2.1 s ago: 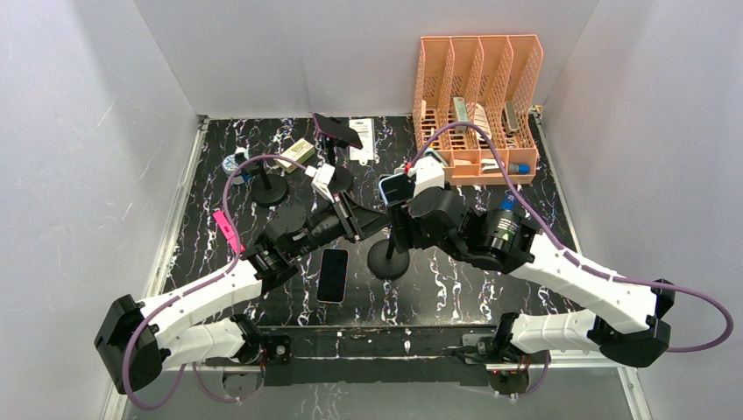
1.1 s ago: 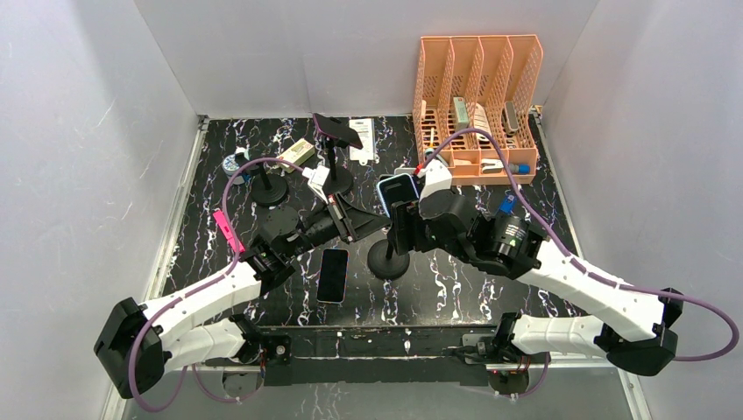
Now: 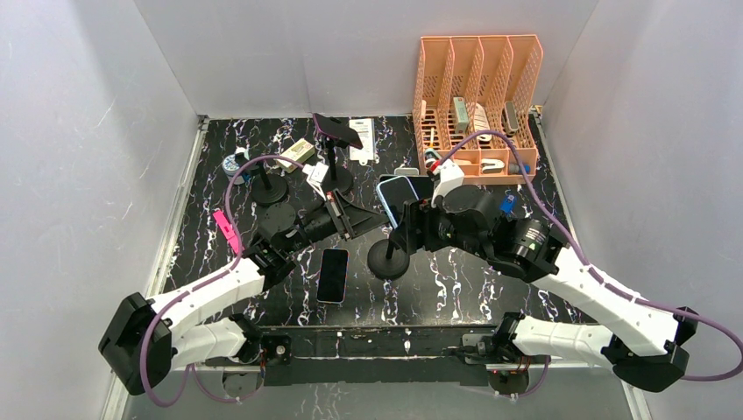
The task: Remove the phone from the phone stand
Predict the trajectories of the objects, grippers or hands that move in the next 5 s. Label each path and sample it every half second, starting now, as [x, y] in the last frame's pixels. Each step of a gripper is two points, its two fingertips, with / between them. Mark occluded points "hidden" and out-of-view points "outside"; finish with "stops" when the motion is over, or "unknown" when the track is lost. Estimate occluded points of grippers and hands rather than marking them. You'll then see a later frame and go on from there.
light-blue cased phone: [402, 203] [398, 208] [396, 208] [396, 207] [396, 200] [378, 173] [369, 159] stops
robot's left gripper: [386, 216]/[387, 215] [389, 210]/[390, 210] [390, 209]/[392, 209] [380, 216]/[392, 214] [342, 198]/[359, 197] [333, 183]/[347, 184] [343, 173]/[358, 174] [350, 161]/[363, 160] [358, 158]/[365, 157] [360, 162]/[365, 161] [362, 165]/[364, 164]
robot's right gripper: [394, 233]/[422, 224] [394, 238]/[420, 227] [391, 241]/[415, 229] [394, 238]/[418, 225] [395, 233]/[419, 216] [373, 205]/[397, 188] [361, 189]/[387, 175] [355, 186]/[382, 173] stops

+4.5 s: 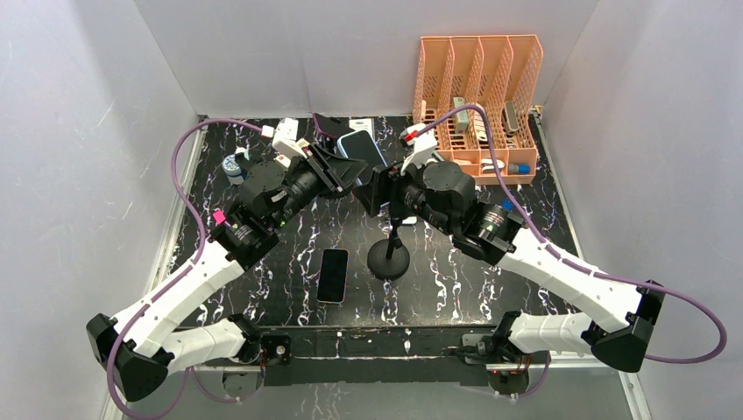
light-blue cased phone: [363, 157] [363, 158] [342, 173] [316, 198] [303, 238] [300, 262] [307, 264] stops
robot's left gripper: [360, 163]/[365, 161] [361, 166]/[364, 164] [346, 173]/[349, 172] [300, 192]/[305, 192] [293, 248]/[298, 249] [298, 255]/[302, 256] [306, 257]/[310, 258] [309, 258]/[314, 258] [309, 258]/[312, 258] [311, 263]/[314, 262] [306, 267]/[317, 266]
robot's right gripper: [356, 187]/[384, 175] [355, 188]/[383, 176] [350, 189]/[380, 174] [379, 203]/[407, 183] [386, 232]/[411, 209] [391, 244]/[413, 220] [391, 251]/[412, 228] [390, 251]/[411, 228] stops

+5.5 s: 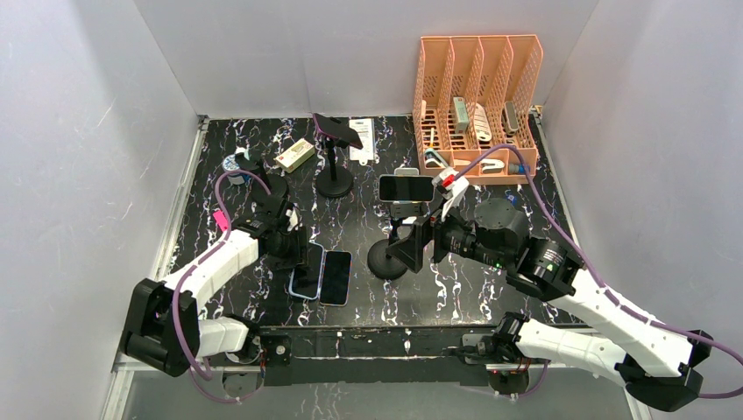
black round-base phone stand: [391, 241] [391, 241] [391, 241] [391, 241] [391, 241] [391, 241] [391, 241] [391, 241] [386, 229] [326, 213] [262, 208]
robot's left gripper: [294, 271]/[311, 269] [288, 268]/[307, 265] [282, 215]/[303, 212] [298, 192]/[323, 194] [374, 197]/[391, 217] [390, 198]/[408, 221] [398, 199]/[414, 221] [406, 207]/[412, 216] [402, 201]/[408, 211] [338, 168]/[350, 175] [258, 155]/[273, 155]
robot's right gripper: [387, 247]/[410, 227] [397, 244]/[422, 225] [412, 241]/[440, 227] [404, 250]/[431, 236] [405, 251]/[432, 238] [412, 251]/[438, 238] [414, 251]/[440, 239] [416, 250]/[443, 238] [419, 247]/[445, 235] [414, 247]/[441, 234] [407, 246]/[433, 231]

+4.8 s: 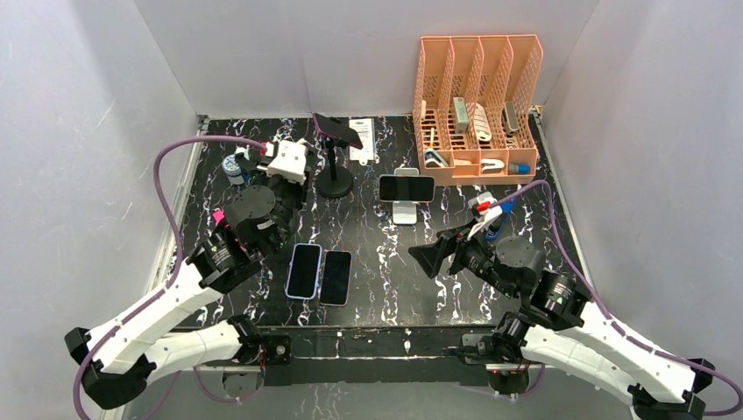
black round-base phone stand: [276, 205] [246, 211] [255, 208] [248, 207] [242, 208] stops
robot's left gripper: [289, 161]/[303, 164] [239, 164]/[252, 162] [242, 165]/[254, 162] [233, 164]/[245, 160] [222, 167]/[234, 162] [208, 172]/[241, 160] [222, 145]/[253, 130] [316, 155]/[346, 150] [309, 151]/[334, 135] [321, 151]/[341, 134] [332, 149]/[346, 137]

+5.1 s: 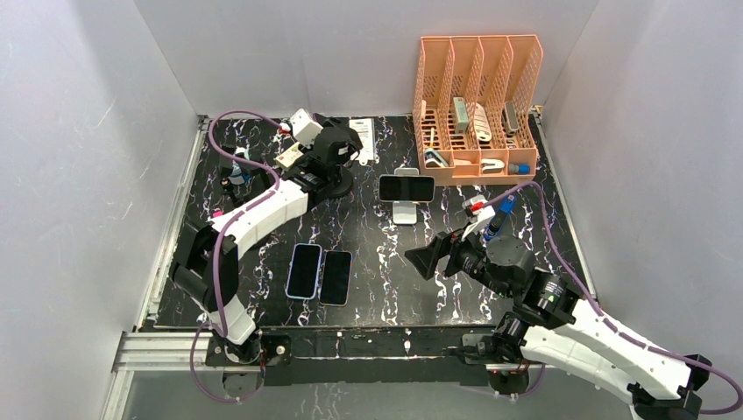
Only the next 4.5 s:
black round-base phone stand: [333, 166] [333, 166] [333, 167] [327, 181] [327, 179] [352, 207] [372, 225] [391, 243] [389, 250] [388, 251]
dark phone with purple rim: [338, 130] [339, 132] [340, 133] [332, 138] [330, 139] [350, 168] [370, 190] [391, 212] [393, 226] [393, 231]
robot's left gripper: [333, 148]/[345, 137] [338, 144]/[346, 137] [340, 143]/[346, 138] [332, 149]/[339, 144] [326, 148]/[334, 143] [345, 178]/[351, 175] [366, 205]/[372, 203] [386, 215]/[390, 215] [384, 229]/[389, 232] [383, 232]/[388, 234]
robot's right gripper: [406, 251]/[431, 240] [408, 252]/[434, 240] [409, 252]/[436, 241] [410, 252]/[436, 241] [409, 247]/[436, 236] [411, 242]/[438, 230] [424, 233]/[452, 221] [427, 229]/[457, 217] [429, 229]/[459, 216] [421, 233]/[451, 220]

